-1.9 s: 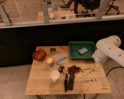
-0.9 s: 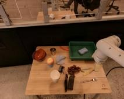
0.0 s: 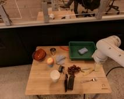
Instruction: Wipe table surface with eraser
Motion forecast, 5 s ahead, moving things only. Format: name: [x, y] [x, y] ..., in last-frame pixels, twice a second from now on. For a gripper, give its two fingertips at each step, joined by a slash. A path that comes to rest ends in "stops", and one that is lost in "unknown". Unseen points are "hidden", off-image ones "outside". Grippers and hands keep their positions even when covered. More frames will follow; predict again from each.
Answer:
black eraser: [71, 82] [71, 82] [71, 82] [71, 82] [71, 82] [71, 82] [71, 83] [72, 83] [75, 83] [77, 84] [76, 83]
robot's right gripper: [95, 72]/[92, 58] [91, 75]/[85, 62] [86, 79]/[78, 67] [84, 80]/[75, 69] [81, 82]/[70, 72] [80, 84]/[69, 75] [79, 86]/[67, 78] [75, 85]/[69, 81] [73, 84]/[73, 84] [78, 84]/[77, 83] [77, 83]/[77, 82]

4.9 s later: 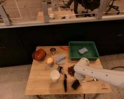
black eraser: [77, 83] [73, 83] [71, 86] [75, 87] [75, 85] [75, 84] [73, 87] [78, 87] [78, 86] [77, 85] [74, 86]
robot's right gripper: [77, 83]/[77, 82] [74, 83]/[73, 82] [71, 84]/[70, 84] [76, 86]/[75, 86] [79, 85]/[78, 84] [75, 83]/[74, 83] [74, 86]/[73, 86] [79, 87]/[78, 87] [79, 86]/[78, 85] [76, 80]/[75, 80] [72, 82]/[71, 82]

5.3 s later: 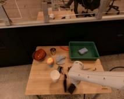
black eraser: [73, 87] [78, 85] [78, 80] [73, 80] [74, 85] [78, 86] [78, 82] [74, 83] [72, 86] [76, 87] [79, 85]
robot's right gripper: [73, 85]/[72, 85] [79, 85]/[78, 85] [79, 79]/[78, 79] [73, 79]/[73, 78] [73, 84]/[72, 84] [79, 86]/[78, 85] [79, 82]/[79, 81] [74, 81]/[74, 80] [72, 85]/[71, 85] [77, 87]/[77, 86] [81, 84]/[80, 83]

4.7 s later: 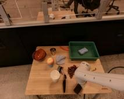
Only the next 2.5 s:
black eraser: [79, 87] [78, 84] [73, 84] [73, 88] [76, 89] [78, 87]
robot's right gripper: [79, 86]/[78, 86] [80, 82]/[79, 81] [72, 83]/[71, 82] [73, 88]/[72, 87] [77, 89]/[77, 88] [78, 85]/[78, 84]

